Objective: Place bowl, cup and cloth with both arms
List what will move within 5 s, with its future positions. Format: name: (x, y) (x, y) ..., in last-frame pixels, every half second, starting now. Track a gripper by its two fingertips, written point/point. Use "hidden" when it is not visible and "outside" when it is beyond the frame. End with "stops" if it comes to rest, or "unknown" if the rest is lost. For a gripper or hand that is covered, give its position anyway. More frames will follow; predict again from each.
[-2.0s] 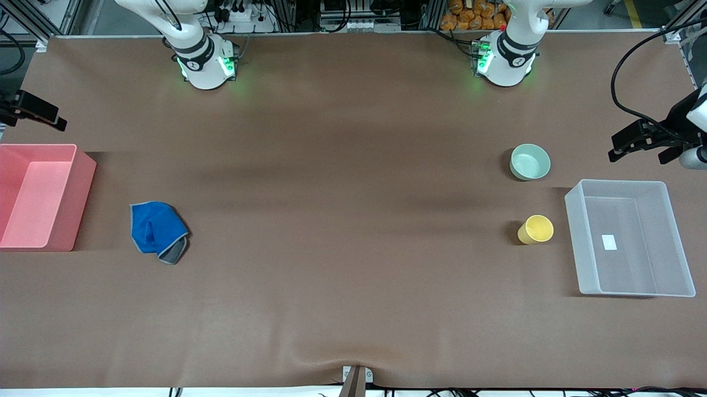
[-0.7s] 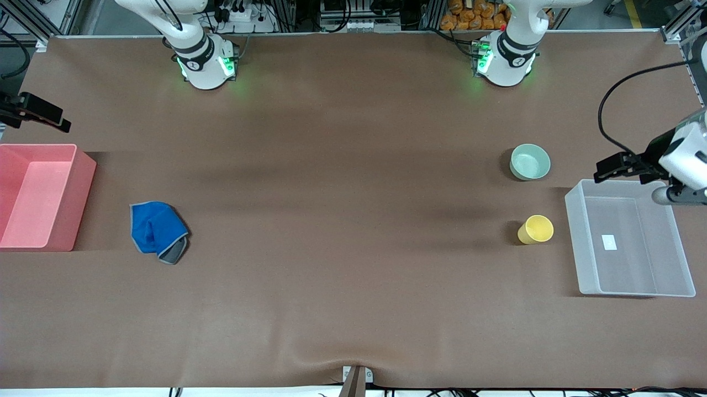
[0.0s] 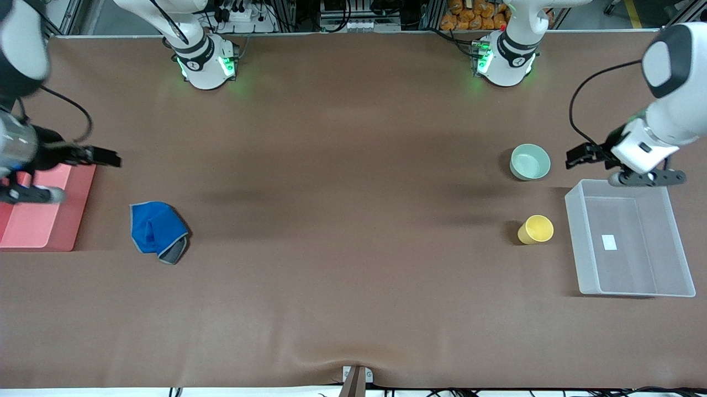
pale green bowl: (530, 162) (530, 162) (530, 162) (530, 162) (530, 164) (537, 170) (576, 165) (614, 190) (618, 212) (610, 216) (606, 216)
blue cloth: (159, 230) (159, 230) (159, 230) (159, 230) (159, 230) (159, 231) (161, 232) (156, 235) (129, 230) (81, 214) (35, 203)
robot's left gripper: (569, 166)/(605, 166) (548, 156)/(580, 156) (542, 160)/(571, 159) (534, 169)/(562, 167) (534, 171)/(547, 170) (549, 169)/(550, 169) (593, 164)/(594, 164) (639, 194)/(640, 194) (638, 216)/(639, 216) (626, 219)/(627, 219) (620, 219)/(621, 219)
robot's right gripper: (76, 160)/(116, 161) (100, 207)/(135, 209) (125, 234)/(157, 236) (127, 246)/(159, 242) (139, 239)/(170, 232) (149, 239)/(177, 233) (163, 237)/(172, 235) (157, 245)/(158, 244) (121, 236)/(122, 236) (65, 216)/(67, 216) outside

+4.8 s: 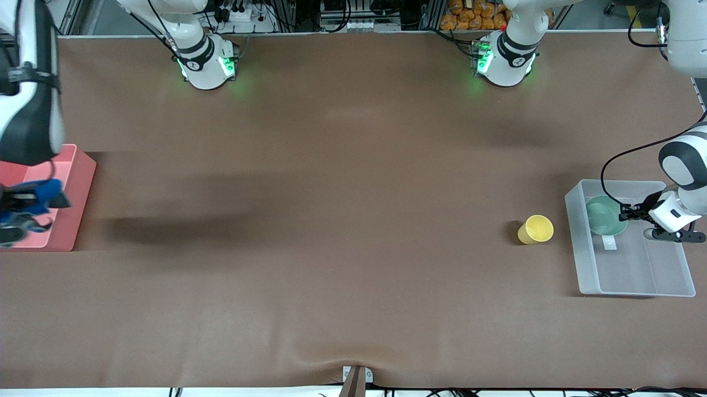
yellow cup: (536, 229) (536, 229) (536, 229) (536, 229) (536, 229) (536, 229) (536, 229) (537, 229) (559, 233) (606, 231) (633, 238)
blue cloth: (35, 203) hidden (3, 167) (10, 168) (23, 172) (36, 176) (43, 178) (46, 181) stops
robot's left gripper: (621, 219)/(622, 219) (613, 220)/(624, 222) (627, 224)/(660, 230) (599, 232)/(633, 233) (555, 243)/(587, 241) (543, 240)/(573, 238) (538, 229)/(564, 227) (544, 227)/(549, 227) (567, 233)/(568, 233) (618, 230)/(619, 230) (648, 238)/(649, 238)
robot's right gripper: (8, 209)/(10, 208) outside outside outside outside/(0, 177) (21, 179)/(23, 179) (32, 181)/(33, 181) (48, 183)/(49, 183) (49, 183)/(50, 183) (23, 187)/(41, 184) outside/(20, 174)

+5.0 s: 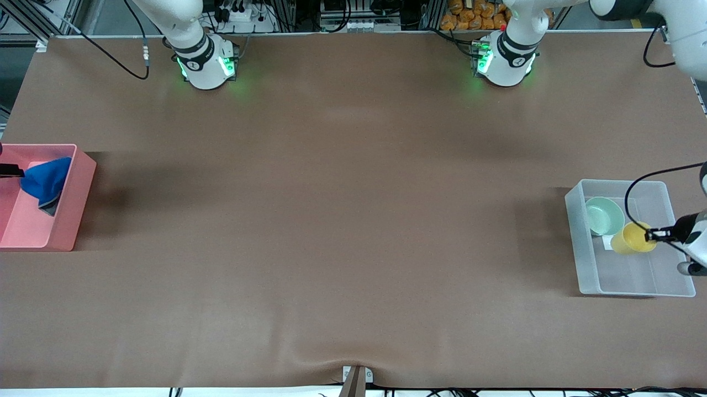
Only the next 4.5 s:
yellow cup: (633, 238) (622, 257) (615, 262) stops
robot's left gripper: (648, 238)/(649, 238) (635, 256)/(636, 256) (628, 261)/(629, 261) (620, 264)/(628, 264) (619, 264)/(649, 264) (636, 243)/(672, 243) (617, 226)/(656, 221) (631, 178)/(674, 177) (638, 140)/(682, 142) (633, 154)/(680, 159)
robot's right gripper: outside/(20, 174) (15, 185)/(51, 179) (66, 191)/(102, 190) (61, 181)/(99, 180) (44, 155)/(84, 154) (29, 131)/(71, 133) (21, 124)/(64, 129) (23, 123)/(67, 128) (29, 124)/(73, 128) (34, 124)/(78, 128)

